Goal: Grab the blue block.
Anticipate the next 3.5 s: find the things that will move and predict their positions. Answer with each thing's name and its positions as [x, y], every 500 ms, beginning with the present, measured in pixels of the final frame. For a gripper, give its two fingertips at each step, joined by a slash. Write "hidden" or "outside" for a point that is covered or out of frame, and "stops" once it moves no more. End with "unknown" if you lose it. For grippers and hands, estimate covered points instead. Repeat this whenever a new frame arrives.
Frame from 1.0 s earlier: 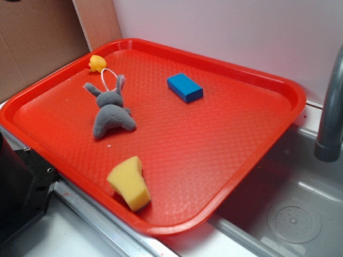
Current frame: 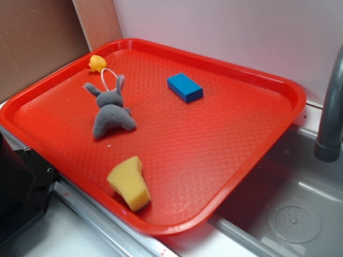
blue block: [185, 87] [185, 87] [185, 87] [185, 87] [185, 87] [182, 84] [169, 69] [137, 31]
robot's right gripper: outside [80, 7]/outside [129, 35]/[168, 19] [151, 64]/[186, 49] [161, 86]/[196, 73] [169, 90]/[195, 81] [157, 81]/[185, 78] [127, 30]/[155, 32]

